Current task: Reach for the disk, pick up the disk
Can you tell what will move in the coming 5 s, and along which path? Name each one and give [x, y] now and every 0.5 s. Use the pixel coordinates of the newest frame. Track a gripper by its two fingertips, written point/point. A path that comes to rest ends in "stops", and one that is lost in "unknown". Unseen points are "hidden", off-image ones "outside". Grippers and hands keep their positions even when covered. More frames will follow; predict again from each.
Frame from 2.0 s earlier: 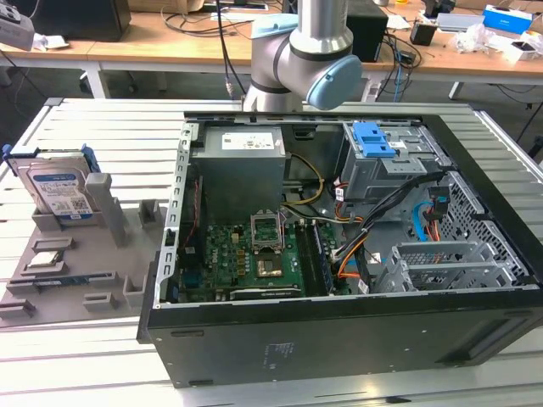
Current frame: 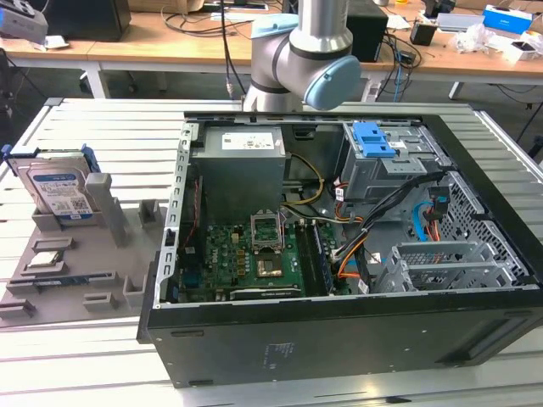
black robot gripper: [0, 159]/[8, 141] [8, 159]/[21, 140] [19, 159]/[32, 139] [30, 159]/[41, 139] [35, 167]/[46, 148] [40, 174]/[50, 155] [43, 179]/[52, 161] [45, 182]/[52, 164] [45, 183]/[52, 166] stops

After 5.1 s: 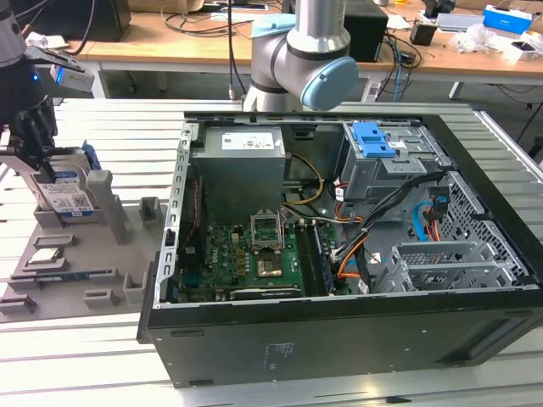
hard disk in blue caddy: [59, 183] [59, 183] [59, 183] [59, 181] [56, 173] [53, 164] [51, 155] [48, 146] [43, 133] [36, 117] [32, 108]
black robot gripper: [47, 183]/[52, 170] [47, 183]/[52, 170] [46, 183]/[51, 169] [46, 181]/[51, 168] [41, 172]/[46, 158] [35, 162]/[41, 148] [30, 152]/[36, 138] [25, 142]/[32, 127] [18, 128]/[24, 114] [8, 111]/[16, 97] [3, 100]/[10, 86]

